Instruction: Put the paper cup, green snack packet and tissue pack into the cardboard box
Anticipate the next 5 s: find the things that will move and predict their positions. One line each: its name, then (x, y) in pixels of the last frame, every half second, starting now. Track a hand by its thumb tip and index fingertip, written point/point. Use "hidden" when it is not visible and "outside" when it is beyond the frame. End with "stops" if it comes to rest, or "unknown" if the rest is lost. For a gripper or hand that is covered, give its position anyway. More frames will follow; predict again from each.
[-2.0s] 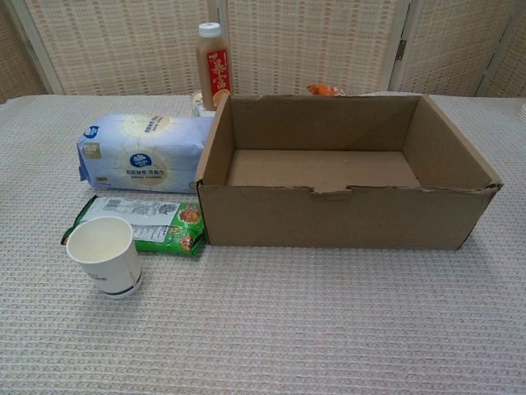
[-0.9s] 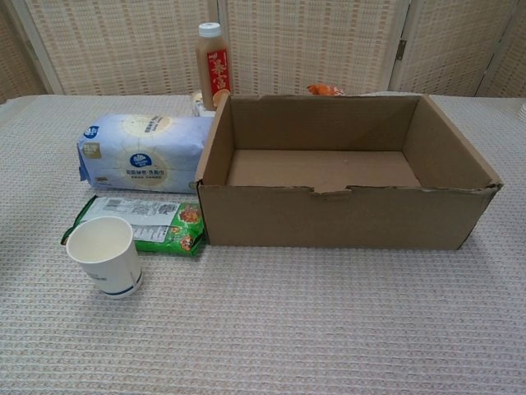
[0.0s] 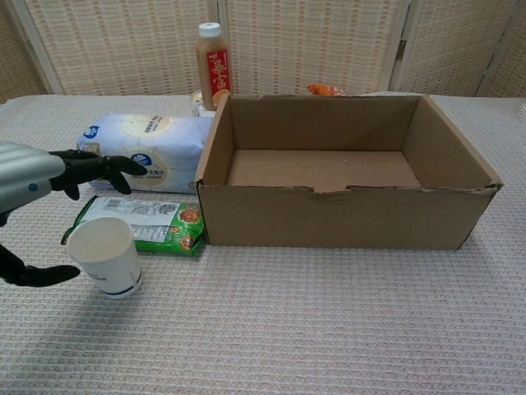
white paper cup: (105, 258) (105, 258) (105, 258) (105, 258) (100, 264) (79, 217) (112, 110) (237, 81) (291, 104) (331, 172) (342, 189)
five-fingered robot hand: (80, 271)/(147, 172) (80, 269)/(140, 181) (83, 272)/(140, 188) (85, 275)/(130, 218) (87, 277)/(119, 234) (65, 228)/(99, 184) (98, 117)/(134, 71) (227, 86)/(256, 38) (280, 106)/(315, 41) (231, 113)/(275, 27) (100, 140)/(143, 57)

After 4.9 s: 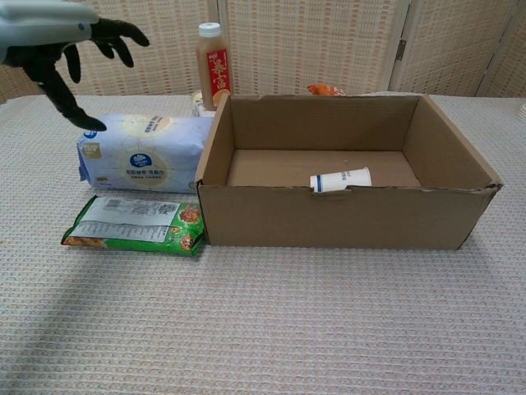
white paper cup: (342, 188) (343, 196) (343, 199) (343, 194) (342, 191) (343, 196) (343, 196) (343, 192) (343, 196) (343, 196) hidden
green snack packet: (135, 225) (135, 225) (135, 225) (135, 225) (135, 225) (133, 228) (124, 211) (83, 151) (169, 66) (277, 52) (311, 129)
five-fingered robot hand: (106, 128)/(149, 44) (59, 211)/(106, 141) (74, 240)/(118, 173) (92, 243)/(132, 179) (100, 248)/(138, 186) (108, 247)/(128, 206) (106, 230)/(120, 190) (63, 170)/(80, 123) (145, 89)/(154, 39) (250, 81)/(254, 30) (281, 121)/(301, 51)

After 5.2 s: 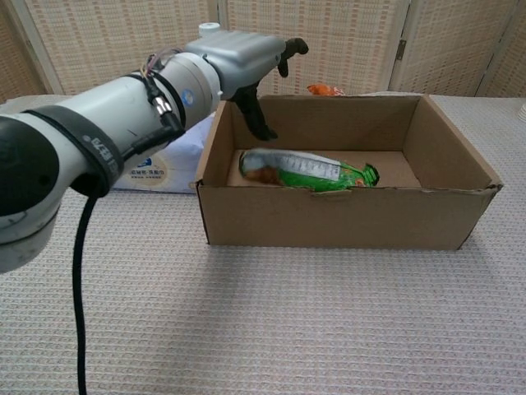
white paper cup: hidden (350, 190) (350, 190) (350, 190) (350, 190) (350, 190) (350, 190) (350, 190) (350, 190) (360, 197) (369, 203)
green snack packet: (308, 171) (298, 171) (298, 171) (298, 171) (298, 171) (298, 171) (298, 171) (298, 171) (298, 171) (297, 180) (296, 188)
light blue tissue pack: (146, 154) (146, 154) (146, 154) (146, 154) (145, 155) (131, 144) (128, 86) (205, 52) (300, 78) (310, 117) (316, 138)
five-fingered robot hand: (276, 137)/(306, 53) (210, 106)/(243, 31) (140, 138)/(189, 81) (130, 155)/(172, 104) (134, 168)/(171, 118) (131, 153)/(152, 105) (125, 96)/(146, 43) (196, 62)/(216, 1) (285, 91)/(309, 21) (260, 84)/(292, 20) (157, 63)/(196, 0)

